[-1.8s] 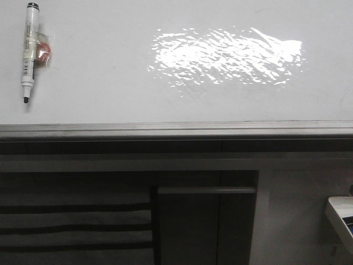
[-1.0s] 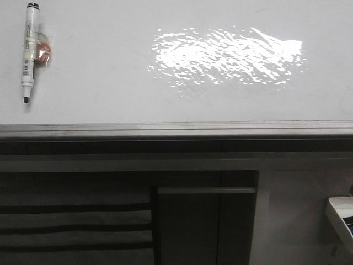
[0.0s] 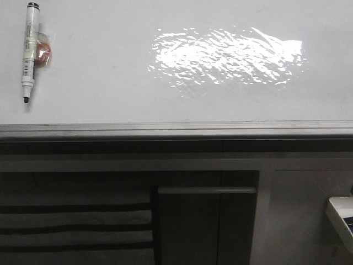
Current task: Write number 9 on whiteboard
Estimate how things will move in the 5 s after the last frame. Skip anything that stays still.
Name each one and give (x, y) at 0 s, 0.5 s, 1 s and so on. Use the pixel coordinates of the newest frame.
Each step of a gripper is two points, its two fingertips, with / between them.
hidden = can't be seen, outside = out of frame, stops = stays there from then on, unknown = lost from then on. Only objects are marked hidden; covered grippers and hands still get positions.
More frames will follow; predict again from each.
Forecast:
white marker with taped red magnet: (31, 52) (31, 52) (31, 52) (31, 52) (31, 52) (31, 52) (31, 52) (33, 52) (28, 40) (70, 49) (122, 45)
left gripper: outside outside outside outside outside outside (43, 62)/(18, 44) (46, 68)/(22, 70) (25, 65)/(11, 41) (55, 76)/(49, 44) (105, 77)/(102, 38)

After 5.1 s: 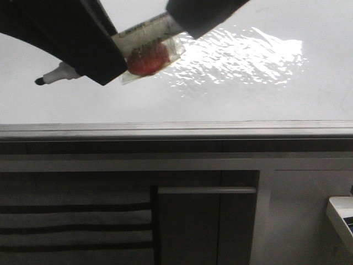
white marker with taped red magnet: (132, 43) (134, 41) (173, 32) (291, 23) (291, 40) (282, 50) (288, 51) (291, 52) (297, 43) (298, 41) (297, 40)
left gripper: (115, 76)/(113, 35) (116, 75)/(114, 33) (98, 51)/(108, 24) outside outside outside outside outside (229, 69)/(225, 41) (269, 94)/(263, 50) (266, 90)/(259, 49)
right gripper: (182, 26)/(196, 11) (165, 39)/(179, 21) (197, 31)/(211, 17) (307, 18)/(326, 20) (299, 37)/(317, 42) (289, 46)/(308, 50) (297, 46)/(316, 50) (308, 47)/(325, 49) (330, 32)/(343, 20) (334, 29)/(346, 14) (332, 28)/(345, 13)

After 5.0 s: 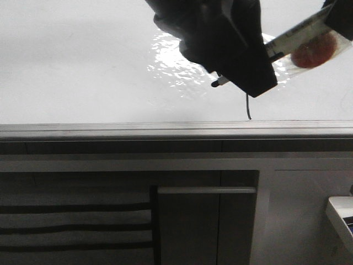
white marker with taped red magnet: (297, 40) (153, 15) (48, 20) (20, 43) (21, 52) stops
left gripper: (266, 90)/(259, 49) (138, 51)/(134, 20) (46, 56)/(49, 22) (27, 76)/(34, 37) (33, 68)/(33, 29) outside outside outside outside outside outside

